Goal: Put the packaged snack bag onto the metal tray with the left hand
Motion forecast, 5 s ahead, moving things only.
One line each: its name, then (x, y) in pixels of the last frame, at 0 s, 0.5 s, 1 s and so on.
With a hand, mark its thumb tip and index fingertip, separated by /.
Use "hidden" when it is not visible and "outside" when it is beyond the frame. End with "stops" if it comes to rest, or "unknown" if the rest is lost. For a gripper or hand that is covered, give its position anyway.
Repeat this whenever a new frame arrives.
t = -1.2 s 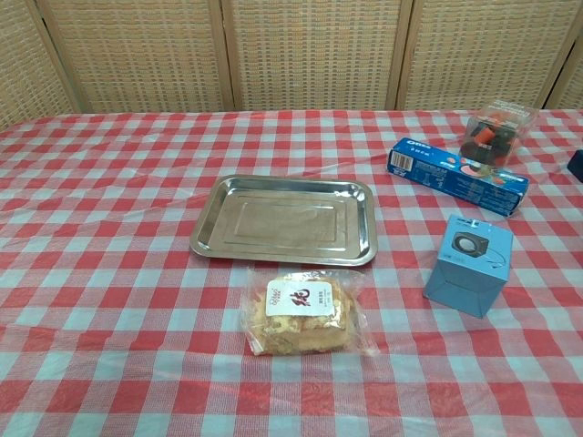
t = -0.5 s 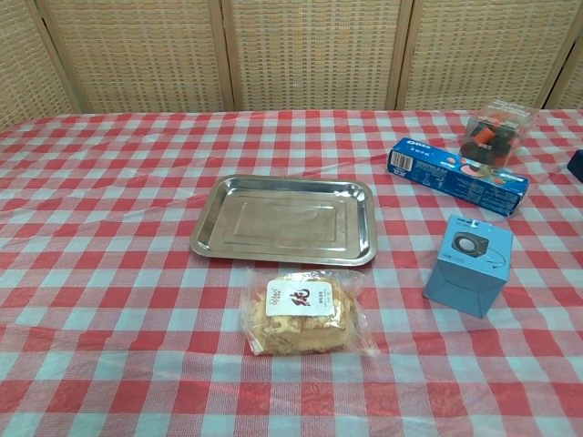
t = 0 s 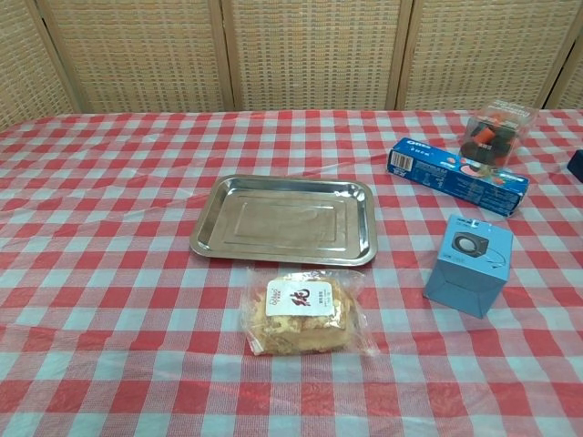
clear packaged snack bag: (305, 312) (305, 312) (305, 312) (305, 312) (305, 312) (305, 312) (306, 283) (306, 246) (290, 178) (302, 175) (325, 220)
five-fingered robot hand: outside outside (20, 271)/(90, 155) (126, 297)/(207, 182) (210, 326)/(291, 220) (272, 350)/(332, 250) (296, 318)/(340, 238) (310, 273)/(341, 217) (291, 198)/(316, 155) (305, 190)/(326, 153) (280, 196)/(323, 109)

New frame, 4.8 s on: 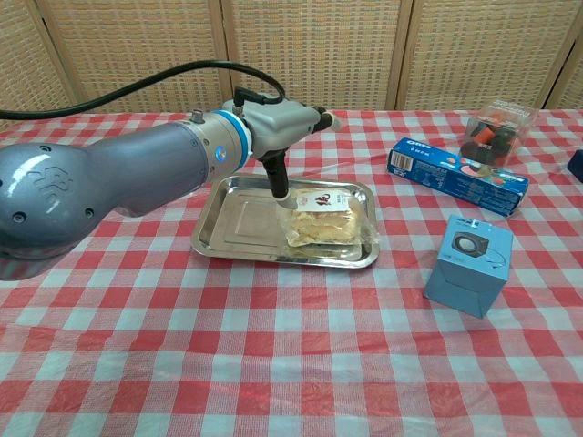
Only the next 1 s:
five-fingered robot hand: (295, 207)/(338, 127) (258, 179)/(301, 84) (24, 204)/(50, 76)

